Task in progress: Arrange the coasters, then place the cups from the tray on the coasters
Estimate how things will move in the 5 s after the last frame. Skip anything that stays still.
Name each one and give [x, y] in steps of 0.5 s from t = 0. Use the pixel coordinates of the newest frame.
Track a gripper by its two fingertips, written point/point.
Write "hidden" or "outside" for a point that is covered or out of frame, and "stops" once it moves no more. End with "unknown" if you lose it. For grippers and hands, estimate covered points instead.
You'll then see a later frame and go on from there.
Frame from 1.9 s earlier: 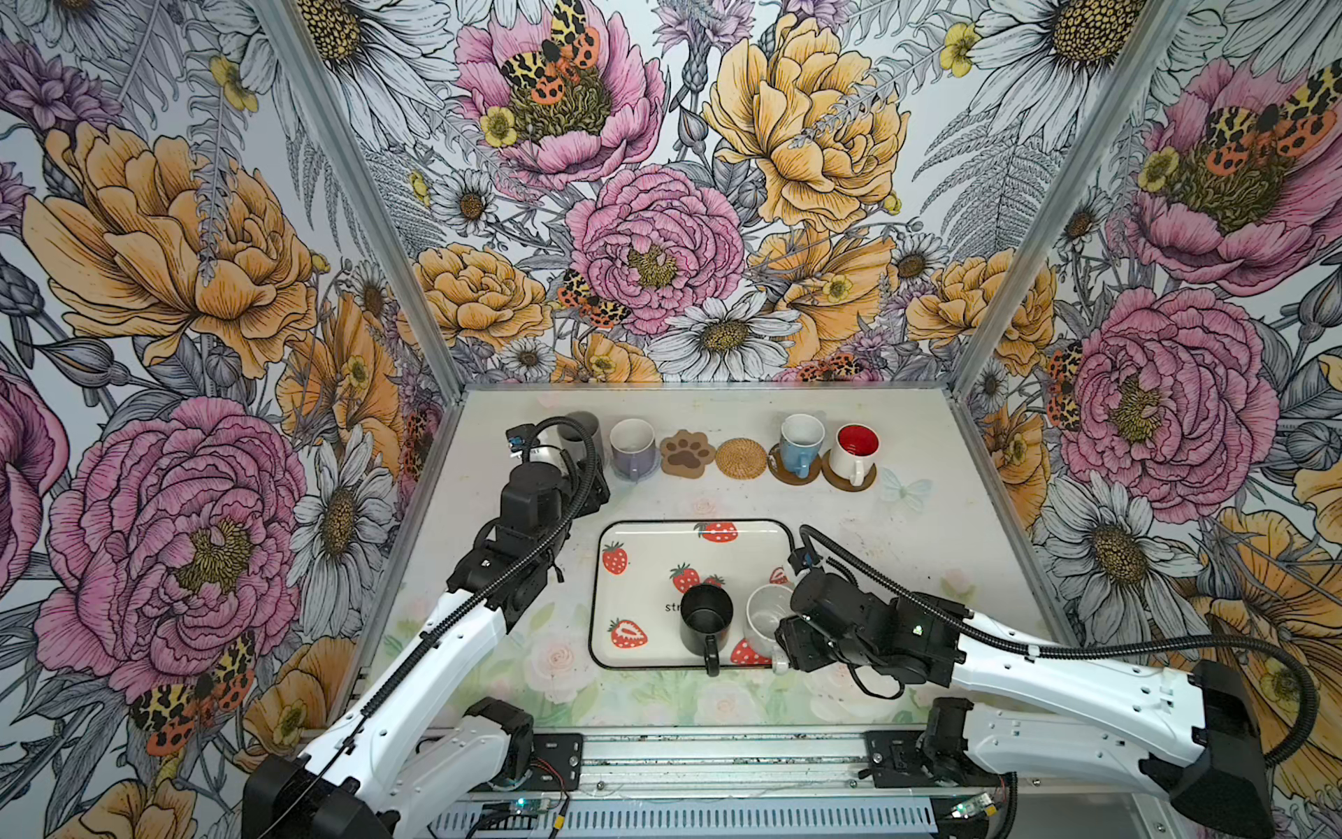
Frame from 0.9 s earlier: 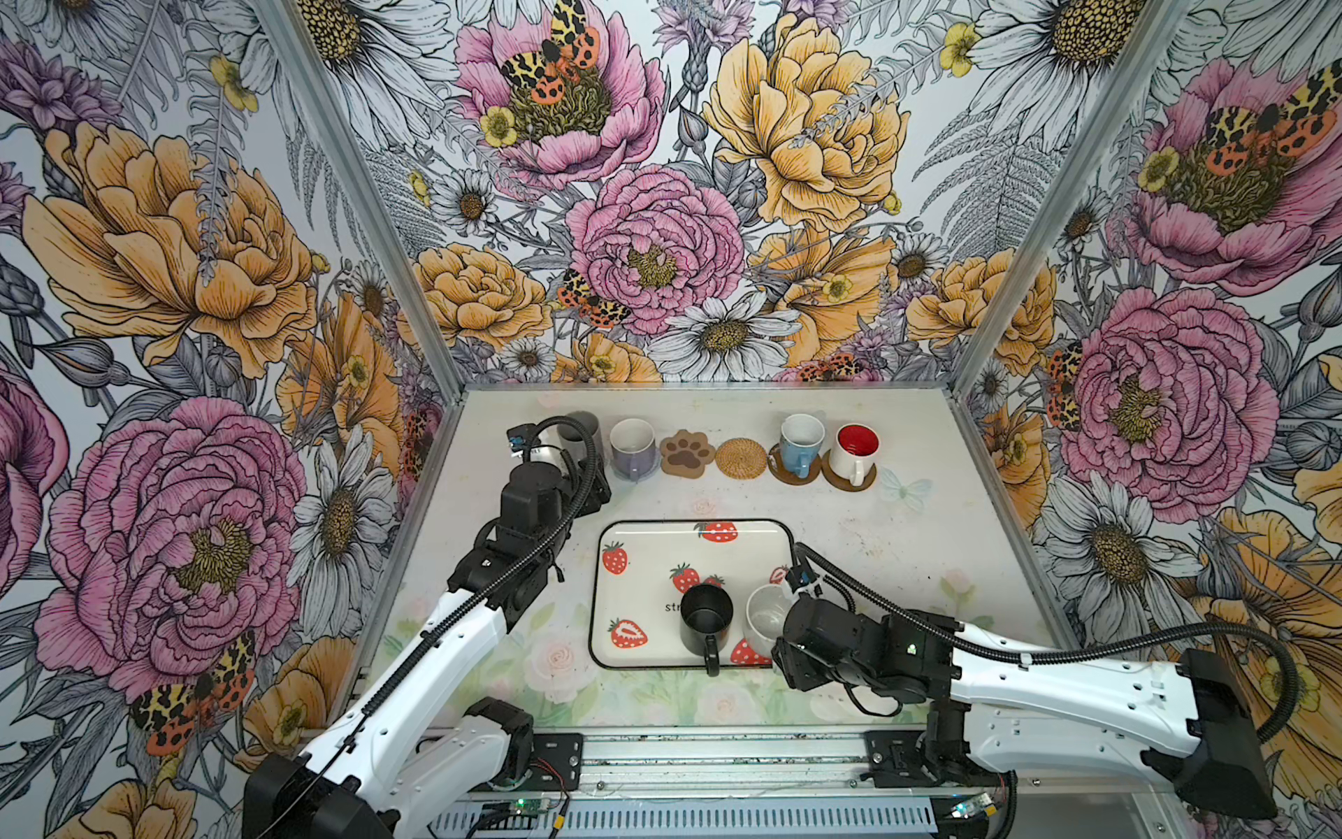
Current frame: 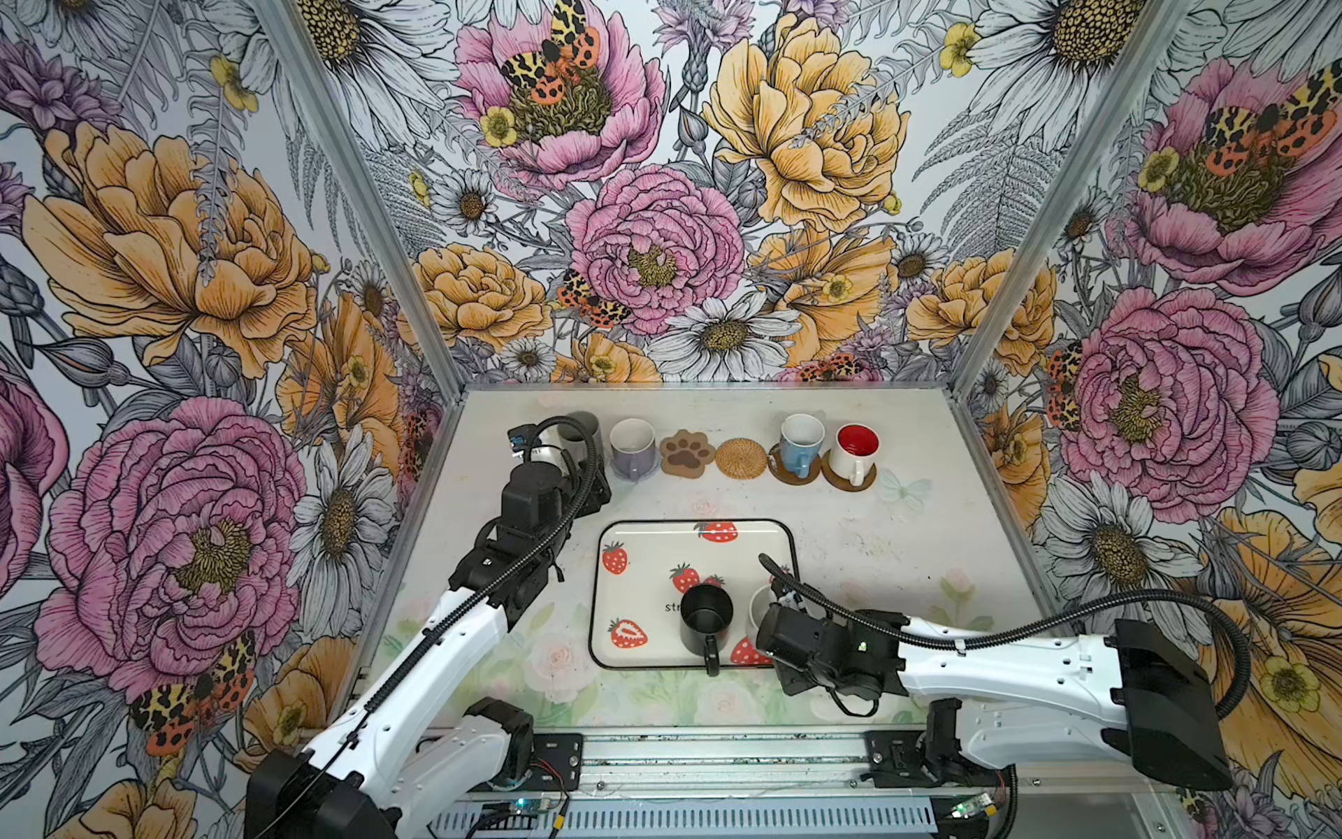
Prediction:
white mug: [770, 619] [770, 619] [766, 599] [763, 583] hidden hidden hidden hidden hidden [744, 443] [744, 443]
right gripper: [772, 659]/[791, 654] [774, 657]/[784, 654] [769, 637]/[780, 635] [765, 614]/[775, 612] [758, 583]/[769, 581] [750, 555]/[760, 553] [749, 529]/[759, 527] [749, 505]/[759, 503] [747, 488]/[757, 486] [745, 472]/[756, 470] [744, 465]/[754, 463]

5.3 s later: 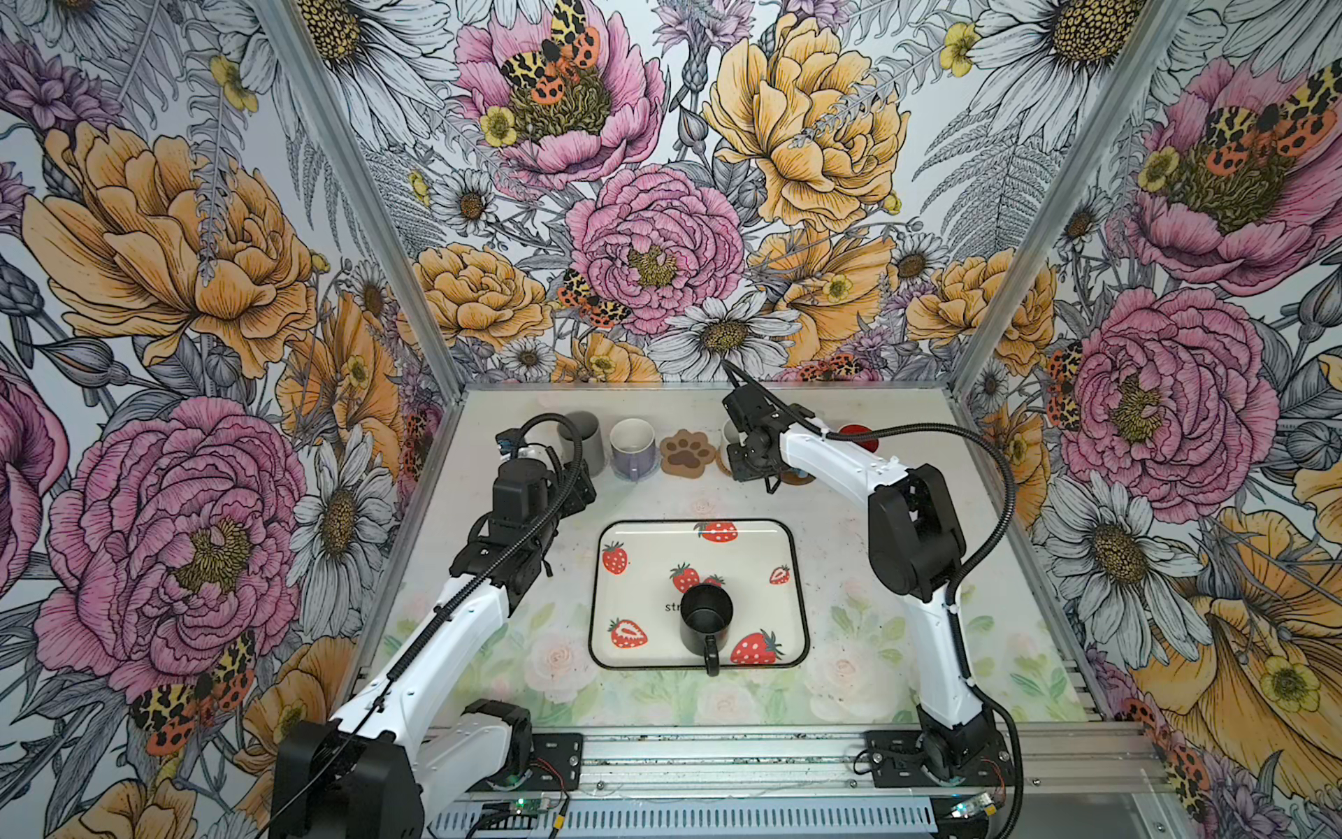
left gripper: [545, 468]/[591, 478] [545, 468]/[591, 478] [544, 468]/[590, 478] [543, 468]/[589, 478] [542, 468]/[588, 478] [538, 469]/[585, 479] [534, 470]/[581, 480] [546, 470]/[594, 480] [585, 460]/[631, 469] [598, 458]/[644, 467] [602, 459]/[648, 468]
right gripper: [742, 464]/[753, 461] [742, 464]/[753, 461] [742, 464]/[753, 461] [742, 464]/[753, 461] [739, 464]/[757, 461] [739, 465]/[764, 461] [742, 461]/[772, 455] [746, 414]/[782, 406] [748, 423]/[791, 416] [770, 430]/[801, 411] [789, 429]/[807, 399]

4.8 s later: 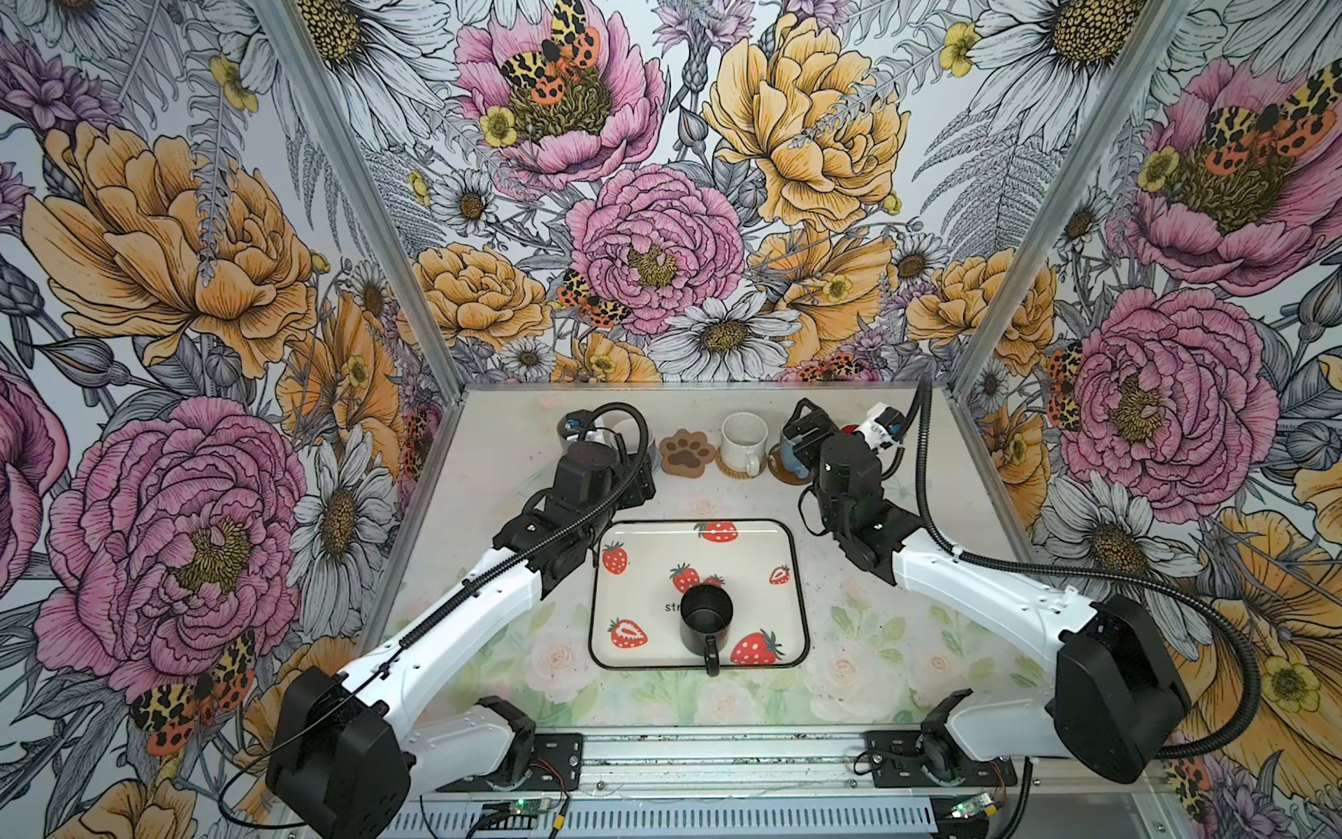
left gripper: [602, 459]/[648, 468] [602, 459]/[648, 468] [617, 470]/[663, 478] [647, 540]/[686, 552] [680, 619]/[717, 629] [691, 655]/[726, 661] [697, 658]/[729, 662] [698, 654]/[725, 657] stops

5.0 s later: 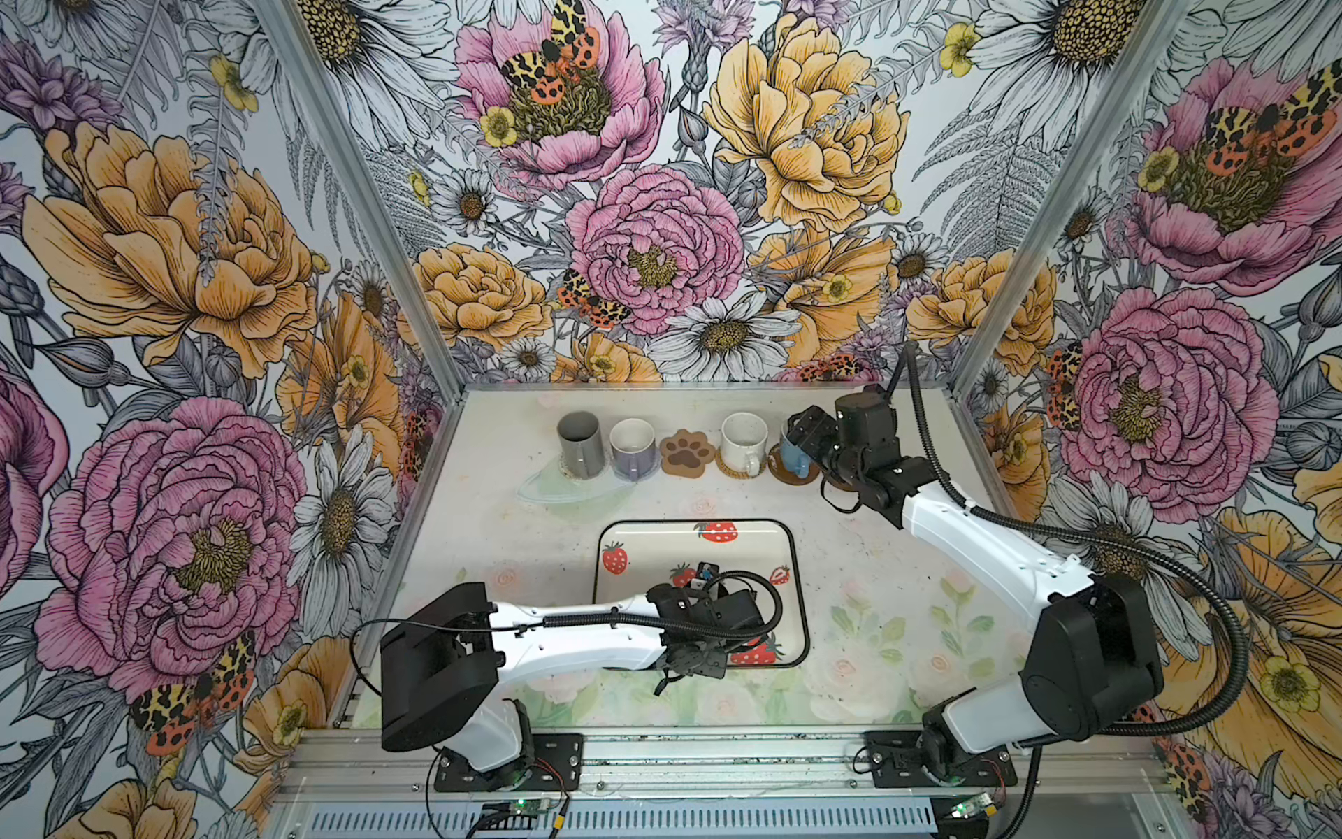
left gripper: [707, 657]/[717, 657] [707, 657]/[717, 657] [702, 650]/[712, 650] [693, 626]/[704, 626] [687, 584]/[698, 584] [684, 537]/[695, 537] [685, 495]/[695, 495] [685, 465]/[695, 465] stops

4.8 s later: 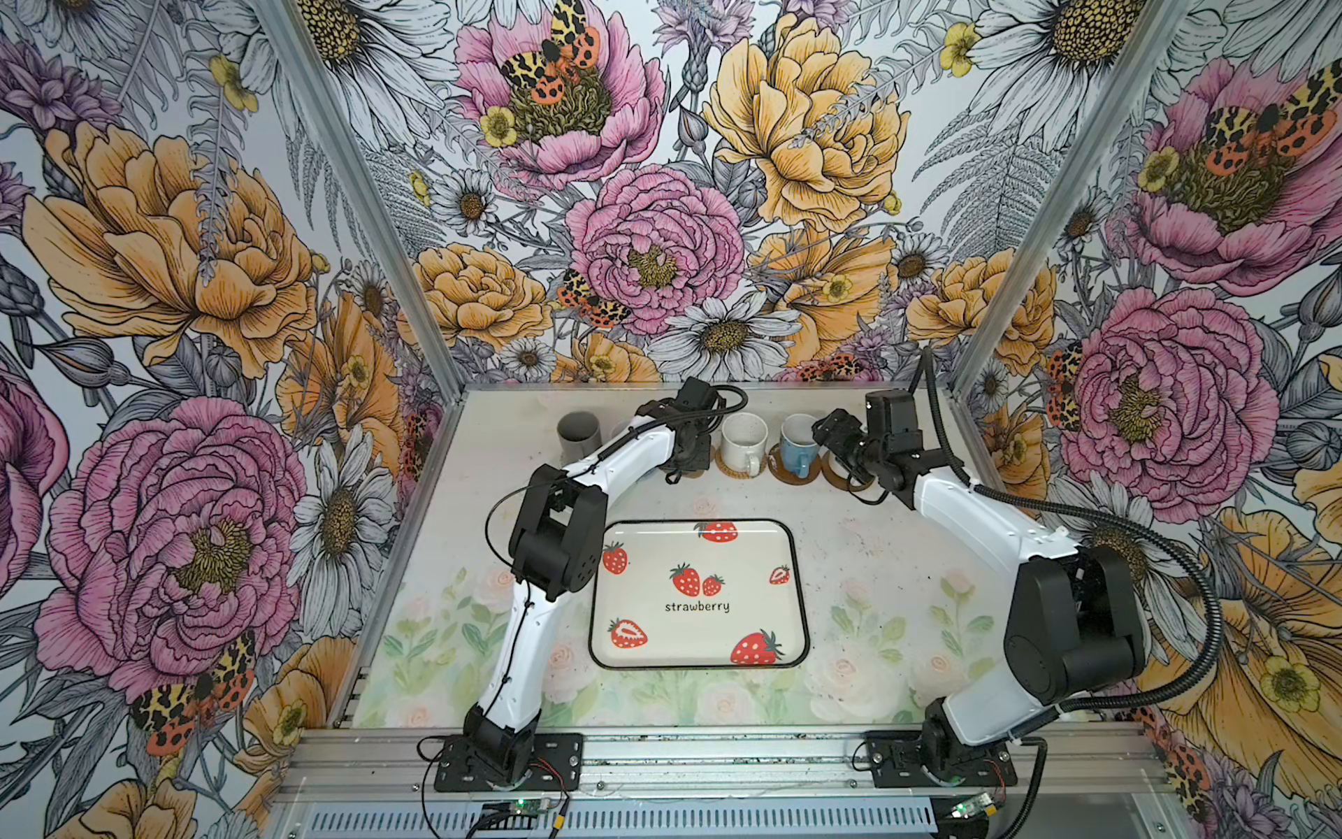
left gripper: [684, 457]/[694, 457] [682, 459]/[692, 459] [681, 459]/[692, 459] [681, 459]/[692, 459] [679, 459]/[695, 459] [677, 459]/[699, 459] [675, 454]/[703, 454] [672, 449]/[704, 449] [662, 443]/[701, 446] [602, 449]/[654, 453] [520, 482]/[590, 474]
right gripper: [812, 434]/[822, 415] [812, 434]/[822, 415] [812, 434]/[822, 415] [812, 434]/[822, 415] [812, 434]/[822, 415] [812, 434]/[822, 415] [811, 434]/[822, 415] [810, 434]/[820, 415] [806, 430]/[819, 412] [807, 427]/[825, 406] [841, 453]/[877, 439]

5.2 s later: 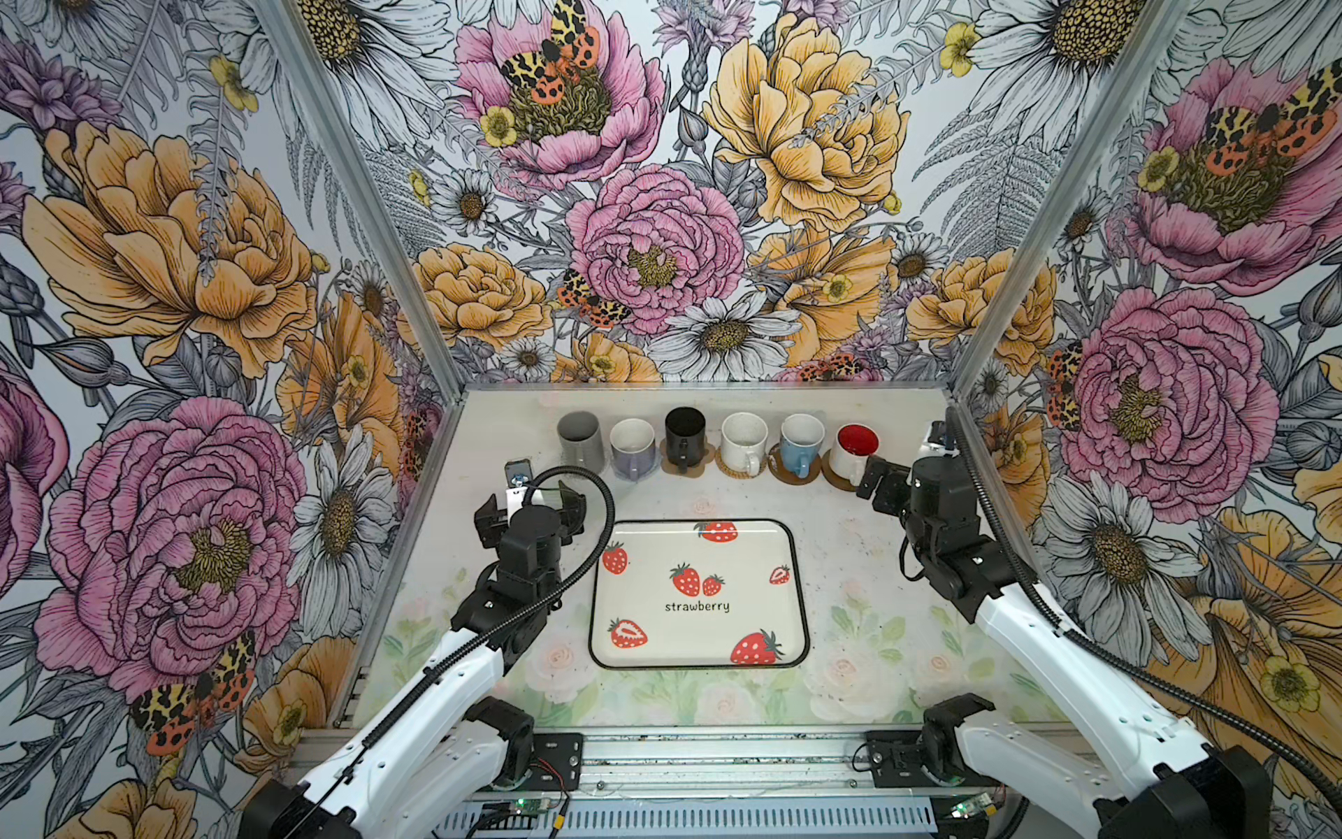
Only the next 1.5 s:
right gripper: [862, 472]/[908, 461] [861, 500]/[930, 494] [875, 491]/[940, 491] [877, 487]/[941, 489]

